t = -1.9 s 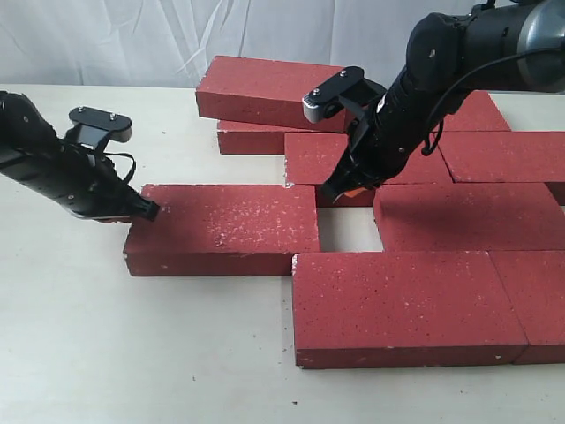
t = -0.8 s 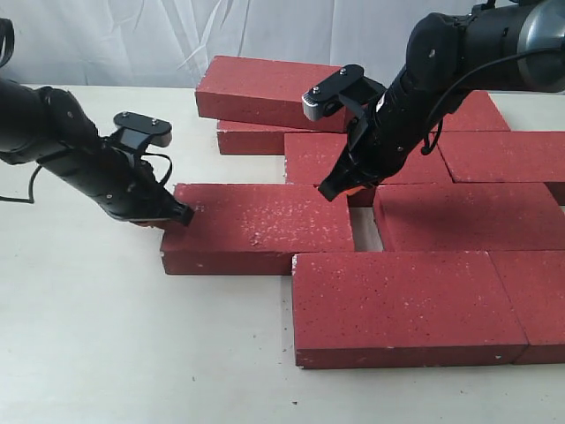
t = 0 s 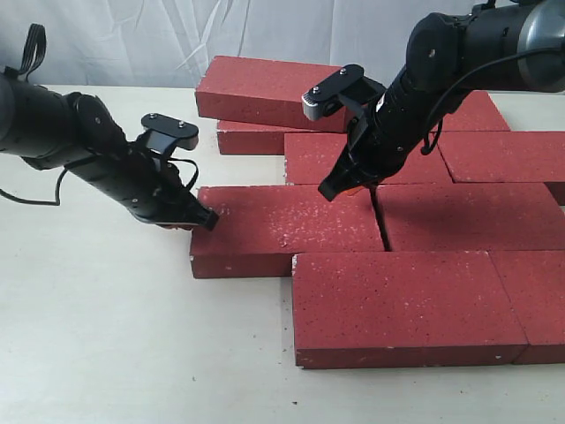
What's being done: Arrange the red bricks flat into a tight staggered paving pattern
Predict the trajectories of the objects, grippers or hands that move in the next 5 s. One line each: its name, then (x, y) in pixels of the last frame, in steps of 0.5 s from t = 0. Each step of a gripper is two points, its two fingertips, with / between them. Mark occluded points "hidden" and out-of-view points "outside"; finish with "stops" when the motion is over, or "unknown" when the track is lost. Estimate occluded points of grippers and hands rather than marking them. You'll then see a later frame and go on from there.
smooth red brick: (275, 93) (275, 93) (275, 93) (275, 93) (275, 93) (275, 93) (275, 93) (275, 93) (275, 93) (274, 90) (260, 75)
robot's left gripper: (194, 224)/(194, 225) (207, 226)/(208, 226) (186, 214)/(187, 214) (185, 204)/(185, 204) (171, 202)/(171, 202) (147, 85)/(147, 86) (104, 41)/(105, 42) (143, 78)/(143, 79) (188, 93)/(188, 93) (205, 94)/(206, 94) (193, 62)/(194, 62)
robot's right gripper: (343, 189)/(343, 189) (343, 189)/(343, 189) (343, 189)/(343, 189) (338, 184)/(338, 184) (330, 182)/(330, 182) (324, 140)/(324, 140) (367, 17)/(367, 17) (387, 68)/(387, 68) (374, 105)/(374, 105) (351, 107)/(351, 107) (347, 81)/(347, 81)

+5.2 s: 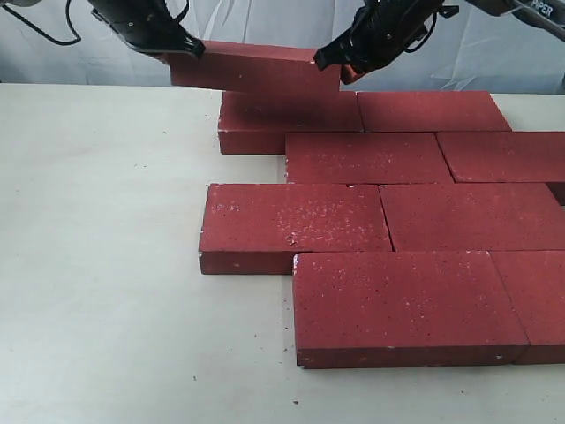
smooth red brick: (254, 69) (203, 82) (145, 122) (113, 158) (114, 175) (115, 179) (115, 179) (115, 179) (115, 179) (117, 178) (122, 176)
robot's left gripper: (181, 62)/(181, 62) (123, 74)/(123, 74) (27, 131)/(28, 132) (38, 157)/(39, 157) (14, 160)/(14, 160) outside outside outside outside outside (28, 179)/(29, 179)
robot's right gripper: (339, 81)/(339, 81) (297, 92)/(297, 92) (210, 124)/(210, 124) (209, 171)/(209, 171) (209, 158)/(209, 158) (243, 127)/(243, 127) (235, 211)/(235, 211) (202, 219)/(202, 219) (187, 214)/(187, 214) (162, 201)/(162, 201) (160, 209)/(160, 209)

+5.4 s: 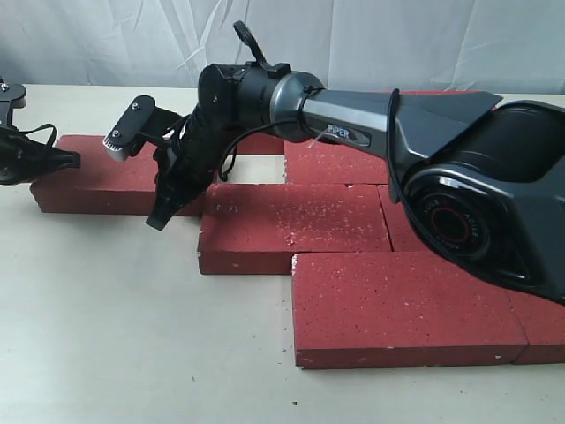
robot's left gripper: (47, 172)/(48, 172) (47, 171)/(47, 171) (47, 171)/(47, 171) (47, 171)/(47, 171) (47, 171)/(47, 171) (41, 172)/(41, 172) (32, 174)/(33, 173) (32, 174)/(33, 173) (32, 174)/(33, 173) (48, 166)/(48, 166) (48, 165)/(48, 165)
robot's right gripper: (161, 201)/(161, 201) (157, 211)/(157, 211) (206, 147)/(206, 147) (219, 181)/(219, 181) (220, 166)/(220, 166) (164, 214)/(164, 214) (173, 195)/(173, 195) (171, 182)/(171, 182) (226, 148)/(226, 148) (220, 156)/(220, 156) (220, 163)/(220, 163)

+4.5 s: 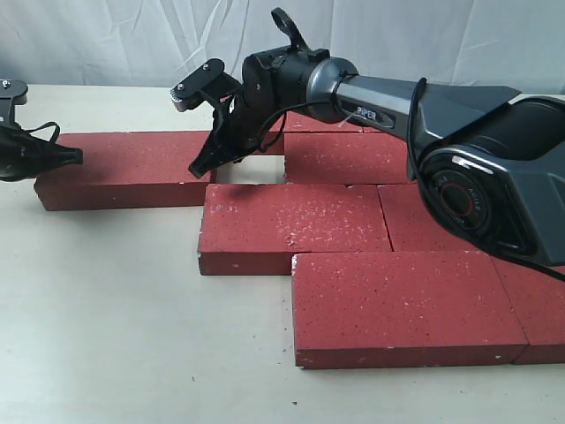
smooth red brick: (126, 170) (127, 170) (129, 170) (131, 170) (133, 170) (133, 170) (136, 170) (149, 170) (155, 170) (160, 170) (168, 169)
robot's left gripper: (48, 166)/(48, 166) (48, 165)/(48, 165) (48, 164)/(48, 164) (48, 164)/(48, 164) (56, 163)/(56, 163) (56, 163)/(56, 163) (56, 163)/(56, 163) (71, 163)/(72, 163) (39, 164)/(39, 164) (60, 173)/(60, 173) (91, 169)/(91, 169)
robot's right gripper: (220, 156)/(220, 156) (220, 163)/(220, 163) (224, 156)/(224, 156) (220, 157)/(220, 157) (223, 157)/(223, 157) (237, 137)/(237, 137) (286, 145)/(286, 145) (317, 169)/(317, 169) (313, 156)/(313, 156) stops

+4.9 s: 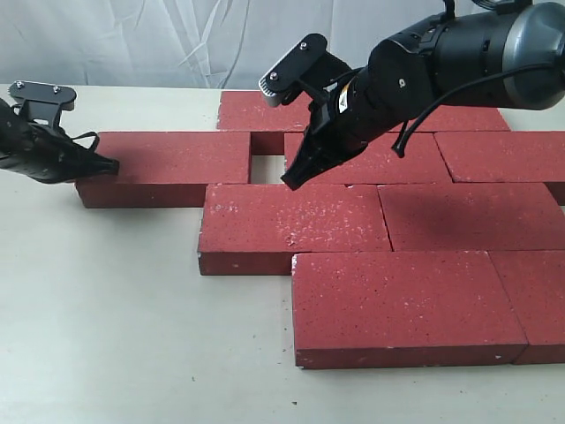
smooth red brick: (164, 170) (181, 169) (198, 168) stops
robot's left gripper: (87, 170)/(87, 170) (112, 164)/(113, 164) (132, 166)/(133, 166) (119, 171)/(119, 171) (104, 169)/(105, 169) (93, 148)/(94, 149) (84, 148)/(84, 148) (86, 148)/(87, 149) (87, 133)/(87, 133) (87, 125)/(88, 125) (72, 121)/(72, 122)
robot's right gripper: (311, 153)/(311, 153) (310, 152)/(310, 152) (308, 152)/(308, 152) (308, 152)/(308, 152) (307, 152)/(307, 152) (344, 148)/(344, 148) (511, 133)/(511, 133) (554, 100)/(554, 100) outside outside outside

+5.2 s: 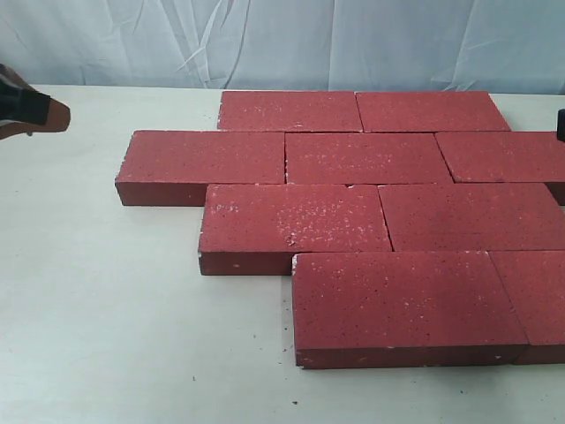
robot's left gripper: (62, 116)/(62, 116) (35, 77)/(36, 77) outside outside outside outside outside outside stops

